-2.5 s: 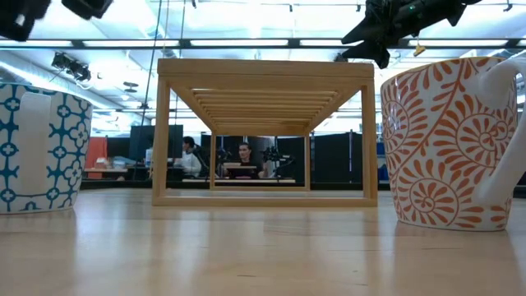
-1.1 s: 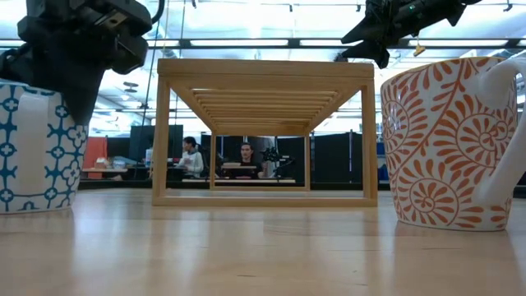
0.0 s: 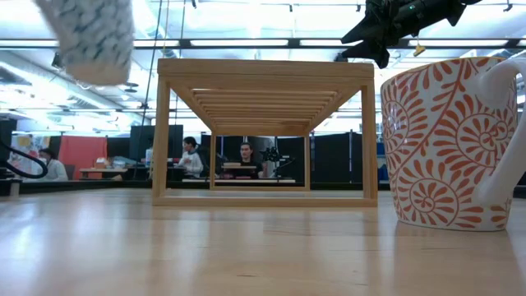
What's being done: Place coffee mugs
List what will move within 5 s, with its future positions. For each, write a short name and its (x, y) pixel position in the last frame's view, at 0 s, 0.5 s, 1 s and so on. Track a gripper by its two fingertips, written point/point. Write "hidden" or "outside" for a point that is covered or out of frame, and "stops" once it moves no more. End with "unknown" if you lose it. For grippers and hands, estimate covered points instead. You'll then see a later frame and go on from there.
white mug with blue pattern: (89, 29) (175, 15) (234, 20) (242, 40) (236, 44) (230, 49) (230, 51) (233, 52) (237, 53) stops
robot's left gripper: outside outside (224, 4)/(223, 4) (221, 36)/(220, 36) (213, 42)/(212, 41) (213, 42)/(211, 42) (220, 41)/(217, 40) (222, 41)/(218, 39) (236, 38)/(228, 34) (234, 13)/(228, 8) (189, 6)/outside

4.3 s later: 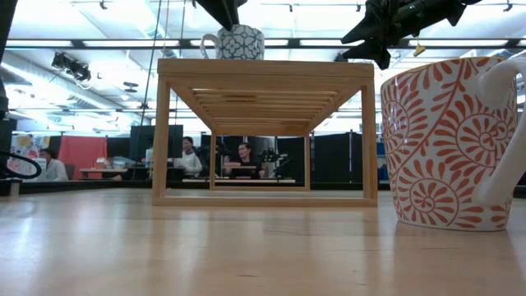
white mug with blue pattern: (239, 53) (239, 53) (239, 53) (239, 53) (240, 53) (241, 53) (241, 53) (241, 53) (238, 56) (218, 63) (212, 61)
robot's left gripper: (236, 33)/(229, 29) (204, 1)/outside (175, 26)/(172, 19) (193, 70)/(193, 67) (203, 66)/(206, 63) (205, 65)/(208, 60) (209, 61)/(211, 56) (213, 57)/(216, 51) (213, 56)/(215, 53) (218, 55)/(219, 54) (227, 55)/(227, 55)

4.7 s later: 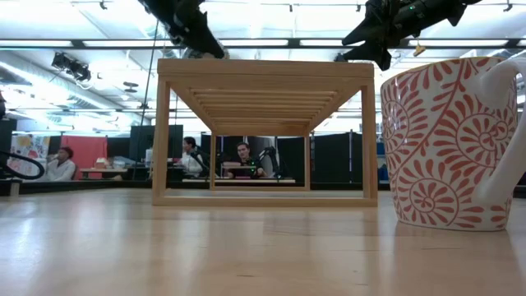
white mug with blue pattern: (205, 67) (217, 57) (228, 47) (236, 63) hidden hidden hidden hidden hidden hidden hidden
robot's left gripper: (222, 56)/(222, 55) (237, 39)/(237, 39) (232, 23)/(232, 22) (232, 47)/(232, 47) (232, 69)/(232, 69) (232, 74)/(231, 74) (232, 73)/(231, 73) (238, 75)/(237, 75) (241, 77)/(239, 75) (240, 80)/(236, 76) (237, 81)/(235, 77)

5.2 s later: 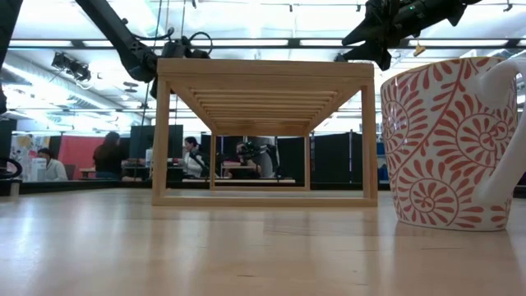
robot's left gripper: (233, 79)/(231, 75) (223, 75)/(221, 72) (213, 42)/(212, 39) (204, 41)/(204, 41) (210, 54)/(213, 46) (220, 80)/(228, 75) (226, 78)/(234, 73) (230, 81)/(238, 76) (228, 86)/(236, 83) (223, 90)/(230, 88) (218, 82)/(225, 80)

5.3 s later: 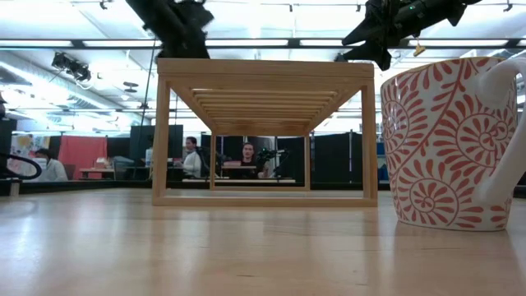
white mug with gray diamond pattern: hidden hidden hidden hidden hidden hidden hidden hidden (87, 145) (102, 156) (111, 162)
robot's left gripper: (209, 77)/(215, 73) (170, 58)/(175, 44) outside outside outside outside outside (4, 113)/(3, 113) (98, 119)/(97, 119) (124, 135)/(123, 135) (139, 145)/(137, 145)

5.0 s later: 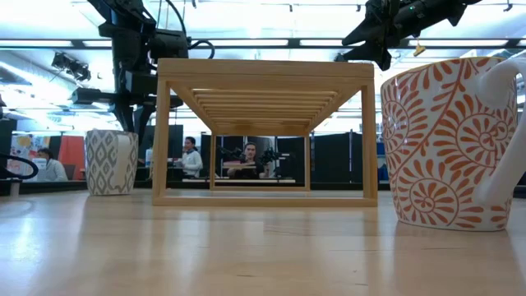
white mug with gray diamond pattern: (111, 162) (122, 163) stops
robot's left gripper: (139, 145)/(137, 145) (152, 144)/(145, 145) (155, 143)/(148, 144) (155, 143)/(147, 144) (155, 134)/(148, 136) (154, 112)/(149, 114) (121, 95)/(121, 89) (88, 93)/(95, 81) (101, 106)/(129, 95) (101, 127)/(129, 120) (116, 129)/(142, 123)

